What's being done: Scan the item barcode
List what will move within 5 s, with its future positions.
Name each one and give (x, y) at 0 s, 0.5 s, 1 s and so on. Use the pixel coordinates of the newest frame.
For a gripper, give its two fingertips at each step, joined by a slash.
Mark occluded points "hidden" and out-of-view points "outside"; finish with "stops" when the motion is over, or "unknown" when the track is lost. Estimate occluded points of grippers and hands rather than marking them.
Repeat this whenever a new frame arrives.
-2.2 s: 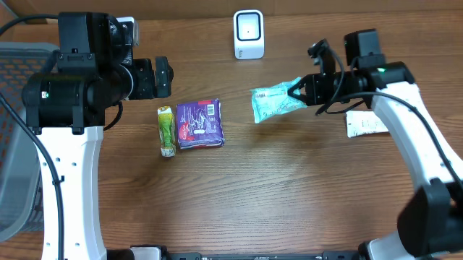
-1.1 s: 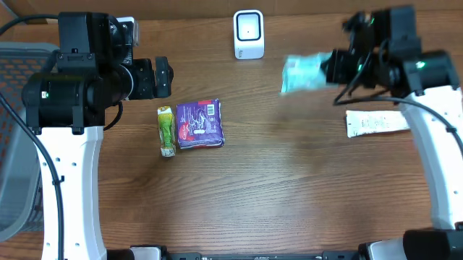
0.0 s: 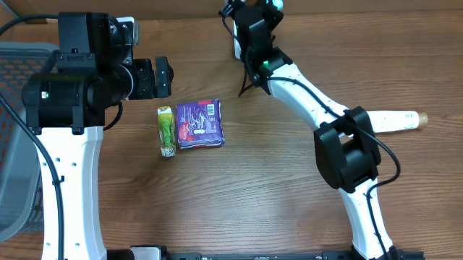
teal packet: (272, 3) (257, 13) (252, 7) (250, 11) hidden (322, 49) (339, 59) (368, 74) (385, 84) stops
right gripper: (268, 2)/(271, 5) (255, 10)/(258, 14) (251, 3)/(253, 8) (248, 7)/(250, 11) (251, 22)/(254, 26) (297, 39)/(300, 43) (341, 54)/(343, 60) (366, 70)/(368, 77) (343, 80)/(349, 88) (248, 80)/(262, 90) (216, 116)/(219, 130)

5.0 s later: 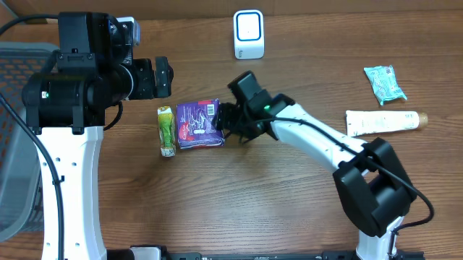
purple packet: (200, 124) (200, 124) (203, 130) (219, 131) (229, 130) (229, 130) (229, 130) (227, 129) (226, 130) (229, 131) (230, 131)
right gripper: (216, 116)/(219, 130) (216, 129)/(219, 139) (217, 129)/(220, 139) (230, 127)/(233, 135) (236, 130)/(241, 137) (233, 140)/(241, 146) (231, 146)/(240, 151) (230, 147)/(238, 150) (233, 137)/(240, 143) (246, 119)/(254, 133) (245, 120)/(258, 133)

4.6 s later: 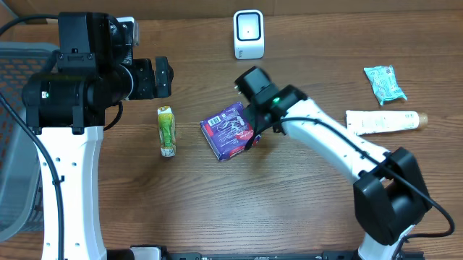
purple packet: (230, 131) (230, 131) (230, 131) (228, 129) (234, 122) (252, 92) (266, 75) (280, 30) (282, 3) (275, 5) (272, 5)
right gripper: (250, 118)/(258, 131) (244, 121)/(258, 133) (239, 124)/(258, 135) (236, 128)/(252, 134) (246, 122)/(255, 127) (265, 96)/(270, 102) (279, 82)/(282, 88) (290, 36)/(293, 42) (286, 4)/(289, 10) (278, 2)/(280, 8) (275, 1)/(276, 7)

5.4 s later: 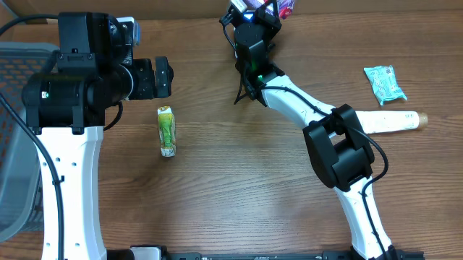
purple packet: (268, 4) (261, 9) (263, 6) (263, 7) (261, 9) (263, 14) (293, 34) (361, 65) (360, 79) stops
right gripper: (273, 1)/(273, 6) (267, 7)/(267, 12) (270, 4)/(270, 10) (269, 4)/(269, 11) (266, 6)/(267, 13) (268, 12)/(269, 18) (298, 34)/(302, 41) (362, 69)/(366, 73) (365, 73)/(372, 80) (335, 52)/(359, 70) (268, 60)/(292, 74)

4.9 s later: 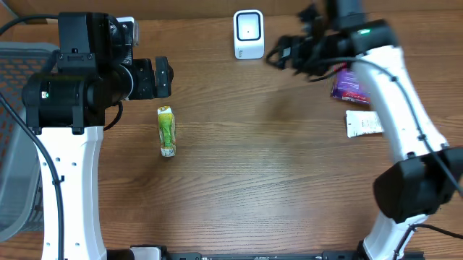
green snack pouch: (166, 131) (166, 131) (166, 131) (166, 131) (166, 132) (229, 125) (242, 133) (251, 139) (254, 140) (254, 140) (256, 136)
left gripper: (153, 69)/(153, 92) (153, 69)/(153, 92) (163, 87)/(163, 109) (174, 130)/(151, 139) (172, 131)/(158, 135) (229, 126)/(226, 130) (242, 128)/(239, 132) (243, 125)/(238, 130) (208, 109)/(196, 119) (168, 95)/(150, 108) (165, 94)/(146, 108)
right gripper: (269, 58)/(295, 71) (263, 69)/(279, 84) (283, 69)/(298, 86) (283, 69)/(298, 86) (283, 69)/(298, 86) (288, 71)/(303, 87) (306, 68)/(323, 84) (312, 70)/(330, 86) (285, 95)/(306, 107) (252, 131)/(275, 138) (253, 137)/(266, 142)

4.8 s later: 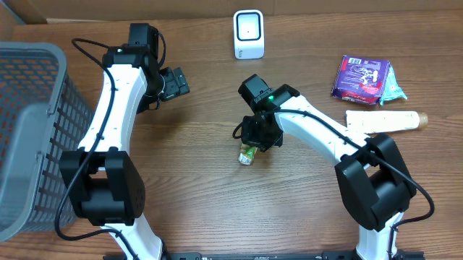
green snack pouch: (254, 140) (260, 129) (259, 125) (247, 132) (254, 139) (258, 139) (258, 139) (263, 139) (269, 139) (274, 139) (274, 139)
right gripper: (247, 142)/(263, 147) (261, 130)/(270, 134) (264, 126)/(268, 130) (251, 133)/(255, 136) (263, 136)/(270, 140) (276, 102)/(299, 106) (233, 123)/(253, 118) (248, 120)/(270, 117) (264, 117)/(286, 115) (279, 114)/(302, 114) (285, 120)/(305, 124)

